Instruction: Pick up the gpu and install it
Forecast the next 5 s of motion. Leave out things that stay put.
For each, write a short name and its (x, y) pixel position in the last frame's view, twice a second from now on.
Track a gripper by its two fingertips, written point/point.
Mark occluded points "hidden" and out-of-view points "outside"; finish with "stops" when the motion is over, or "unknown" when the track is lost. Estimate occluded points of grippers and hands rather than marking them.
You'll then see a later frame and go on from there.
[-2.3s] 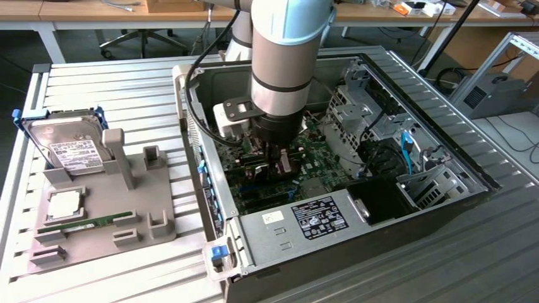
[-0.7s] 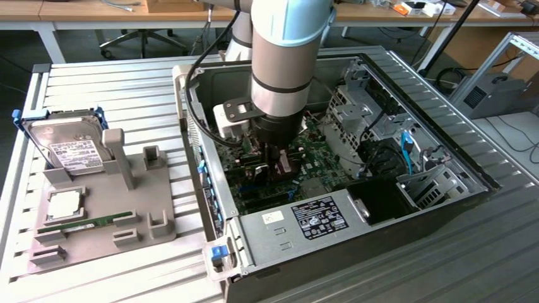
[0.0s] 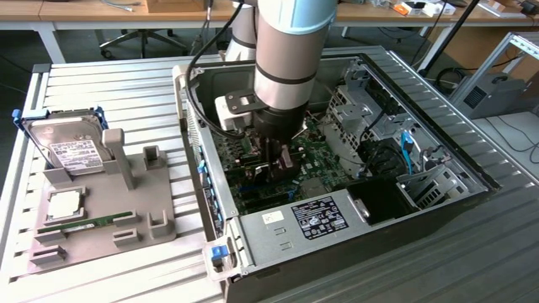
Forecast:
gripper: (266, 158)/(273, 177) (266, 153)/(274, 172) (267, 150)/(274, 169) (267, 147)/(275, 166) (267, 144)/(275, 164) (267, 142)/(275, 162) (267, 141)/(274, 161) (267, 141)/(274, 161) (267, 141)/(274, 161) (267, 141)/(274, 161) (269, 147)/(272, 155)

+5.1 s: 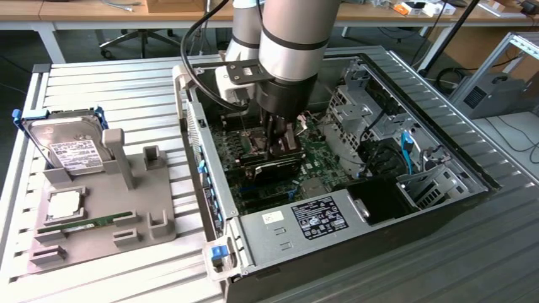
gripper: (269, 148)/(272, 155) (270, 151)/(270, 151) (270, 151)/(270, 151) (267, 152)/(267, 152) (265, 152)/(265, 152) (262, 153)/(262, 154) (262, 157)/(262, 157) stops

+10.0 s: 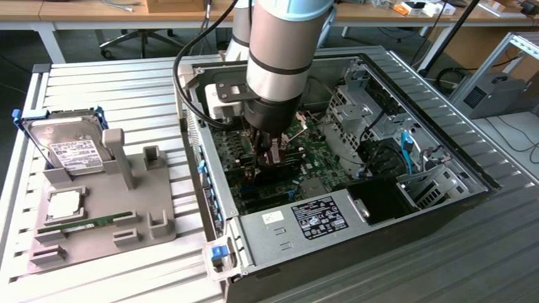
gripper: (258, 163)/(258, 163) (257, 163)/(258, 164) (257, 163)/(258, 164) (257, 164)/(258, 164) (257, 164)/(257, 164) (257, 164)/(257, 164) (257, 163)/(257, 164) (258, 160)/(258, 161) (259, 156)/(259, 156) (260, 154)/(260, 154) (266, 152)/(266, 153)

